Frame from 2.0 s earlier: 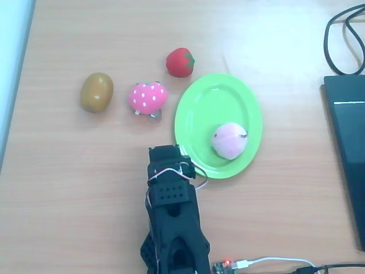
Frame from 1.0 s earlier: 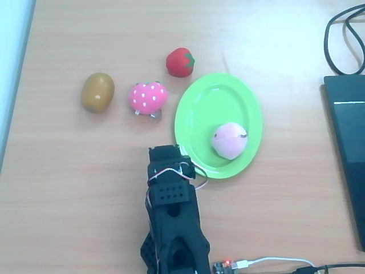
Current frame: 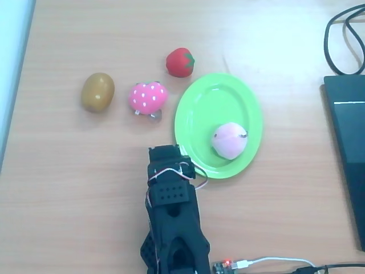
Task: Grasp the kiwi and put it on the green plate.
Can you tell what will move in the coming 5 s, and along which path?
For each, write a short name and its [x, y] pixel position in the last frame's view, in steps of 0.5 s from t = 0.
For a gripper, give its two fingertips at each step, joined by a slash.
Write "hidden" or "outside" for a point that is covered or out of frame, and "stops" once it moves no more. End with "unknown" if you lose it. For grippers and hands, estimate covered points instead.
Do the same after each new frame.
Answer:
gripper: [168, 173]/[168, 172] [168, 172]/[168, 172] [167, 160]/[167, 160] [165, 131]/[165, 131] [155, 101]/[155, 100] [134, 89]/[134, 89] [130, 86]/[115, 78] [129, 91]/[102, 81] [120, 85]/[88, 74] [126, 92]/[91, 81] [131, 96]/[96, 86]

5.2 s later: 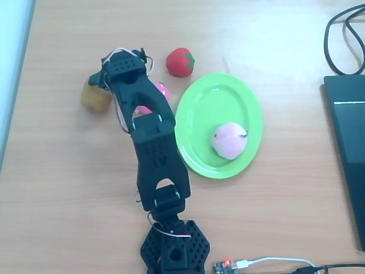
brown kiwi: [98, 92] [99, 93] [106, 94] [106, 92] [106, 89] [105, 83] [119, 75] [154, 77] [186, 89] [208, 103] [212, 105]
gripper: [132, 94]/[97, 84] [130, 96]/[96, 86] [127, 98]/[95, 89] [126, 99]/[98, 91] [123, 96]/[95, 88] [117, 86]/[87, 77] [137, 77]/[107, 63] [172, 85]/[148, 63] [200, 103]/[188, 75] [214, 123]/[208, 96] [217, 123]/[211, 98]

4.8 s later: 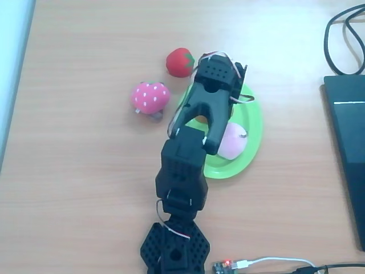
brown kiwi: [213, 108] [211, 101] [208, 103] stops
gripper: [216, 127]/[211, 101] [215, 118]/[210, 92] [215, 118]/[210, 92] [215, 117]/[209, 88] [184, 119]/[173, 87] [171, 114]/[171, 113] [172, 138]/[172, 137] [173, 155]/[173, 155] [173, 166]/[173, 166] [173, 172]/[173, 172] [174, 172]/[174, 172]

